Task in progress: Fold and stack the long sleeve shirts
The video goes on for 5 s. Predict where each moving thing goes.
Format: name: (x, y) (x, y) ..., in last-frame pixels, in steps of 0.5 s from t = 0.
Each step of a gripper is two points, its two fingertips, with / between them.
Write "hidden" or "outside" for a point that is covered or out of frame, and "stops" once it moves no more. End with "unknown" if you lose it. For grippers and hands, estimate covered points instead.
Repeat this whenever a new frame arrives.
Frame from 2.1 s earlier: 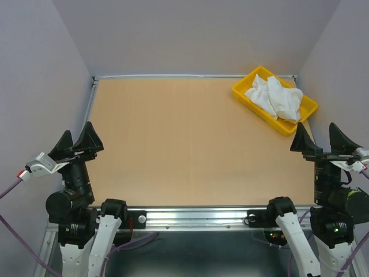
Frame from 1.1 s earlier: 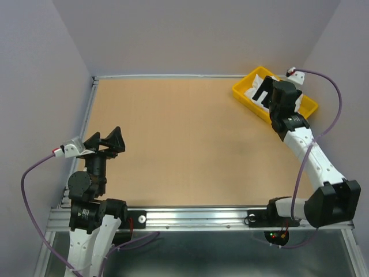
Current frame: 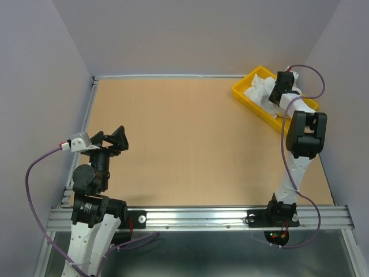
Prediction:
white long sleeve shirt: (273, 97) (270, 68) (193, 72) (170, 124) (164, 137) stops
robot's left gripper: (102, 130)/(121, 125) (102, 130)/(121, 125) (101, 131)/(121, 125) (102, 131)/(121, 125) (118, 127)/(135, 119) (119, 130)/(135, 121) (114, 133)/(130, 124) (111, 136)/(127, 125) (109, 138)/(121, 126) (115, 136)/(124, 126) (120, 132)/(121, 131)
robot's right gripper: (278, 100)/(278, 100) (270, 28)/(270, 28) (203, 20)/(203, 20) (206, 131)/(216, 129) (222, 124)/(235, 124) (224, 113)/(232, 115) (212, 102)/(220, 104) (201, 97)/(213, 97) (195, 133)/(208, 129) (202, 126)/(215, 122) (204, 132)/(212, 129)

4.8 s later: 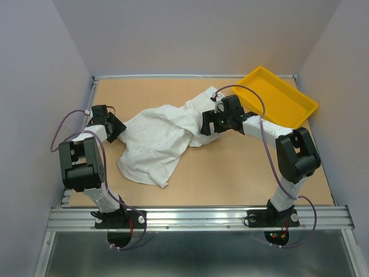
white long sleeve shirt: (164, 137) (162, 135) (162, 75) (174, 95) (179, 114) (176, 118) (175, 122) (174, 130) (177, 141) (178, 144) (179, 133)
robot's left gripper: (117, 136)/(124, 129) (119, 122)/(119, 122) (94, 41)/(94, 41) (96, 89)/(100, 86) (96, 139)/(109, 126) (120, 130)/(133, 120) (129, 123)/(141, 113) (126, 139)/(135, 128) (126, 155)/(136, 143) (123, 145)/(135, 134) (121, 133)/(132, 123)
robot's right gripper: (201, 132)/(214, 128) (210, 125)/(210, 125) (233, 41)/(233, 41) (237, 78)/(239, 77) (231, 148)/(243, 143) (227, 133)/(235, 133) (224, 131)/(228, 132) (226, 151)/(230, 151) (231, 158)/(237, 159) (227, 143)/(231, 143) (231, 124)/(234, 124)

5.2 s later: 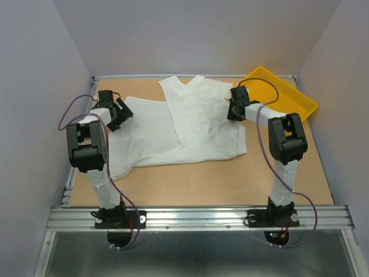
white long sleeve shirt: (179, 126) (179, 126) (179, 126) (179, 126) (179, 126) (181, 124) (182, 123) (183, 121) (185, 121) stops
robot's left gripper: (120, 127)/(131, 117) (113, 136)/(127, 125) (116, 161)/(127, 148) (116, 164)/(127, 150) (117, 165)/(128, 151) (117, 167)/(128, 153) (111, 162)/(123, 148) (118, 165)/(127, 150) (120, 161)/(126, 151) (114, 151)/(118, 145) (109, 150)/(121, 137)
robot's right gripper: (232, 118)/(235, 118) (219, 113)/(229, 113) (205, 130)/(213, 129) (204, 129)/(212, 128) (200, 127)/(205, 127) (204, 116)/(204, 116) (213, 110)/(213, 110) (217, 111)/(217, 111) (217, 111)/(217, 111) (225, 103)/(225, 103) (229, 114)/(242, 116)

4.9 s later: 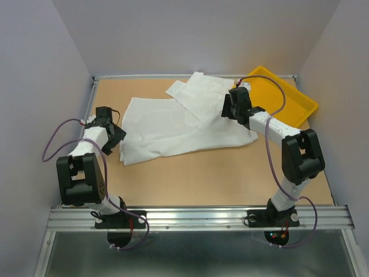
robot's left gripper: (111, 151)/(121, 139) (117, 164)/(128, 151) (122, 164)/(132, 154) (124, 161)/(128, 157) (124, 157)/(124, 157) (120, 158)/(123, 156) (122, 141)/(133, 134) (131, 146)/(142, 140) (128, 148)/(138, 141) (117, 150)/(127, 142) (130, 135)/(144, 129)
robot's right gripper: (226, 111)/(238, 113) (252, 129)/(263, 136) (250, 140)/(257, 147) (248, 142)/(252, 146) (251, 146)/(251, 146) (252, 154)/(255, 157) (237, 134)/(243, 137) (216, 144)/(219, 146) (226, 159)/(229, 161) (246, 158)/(249, 160) (231, 116)/(239, 118)

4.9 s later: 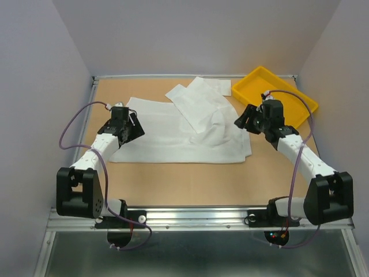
robot's left gripper: (127, 139)/(141, 132) (149, 137)/(162, 133) (174, 152)/(188, 153) (175, 153)/(189, 153) (176, 152)/(190, 152) (165, 140)/(179, 136) (154, 134)/(169, 129) (125, 133)/(143, 126) (120, 136)/(138, 129) stops
robot's right gripper: (235, 122)/(243, 125) (218, 109)/(226, 110) (211, 106)/(219, 107) (211, 108)/(212, 108) (208, 99)/(208, 99) (201, 146)/(201, 146) (200, 144)/(207, 141) (213, 116)/(220, 118) (205, 118)/(210, 121) (202, 117)/(203, 118) (203, 86)/(203, 86)

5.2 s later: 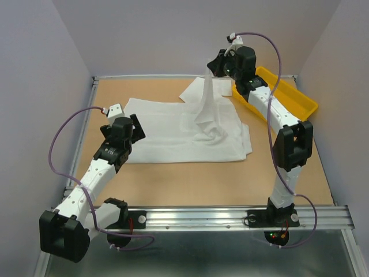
robot's left gripper: (119, 136)/(137, 129) (118, 136)/(137, 129) (118, 136)/(137, 129) (116, 140)/(134, 131) (126, 146)/(141, 137) (139, 154)/(150, 147) (143, 152)/(150, 147) (147, 150)/(147, 150) (144, 139)/(144, 139) (152, 112)/(152, 112) (159, 88)/(159, 88)
robot's right gripper: (207, 65)/(207, 65) (214, 49)/(214, 49) (208, 57)/(208, 57) (172, 121)/(172, 121) (177, 147)/(186, 133) (204, 139)/(218, 132) (214, 146)/(226, 144) (218, 154)/(228, 154) (222, 151)/(229, 152) (219, 137)/(226, 137) (210, 117)/(217, 117)

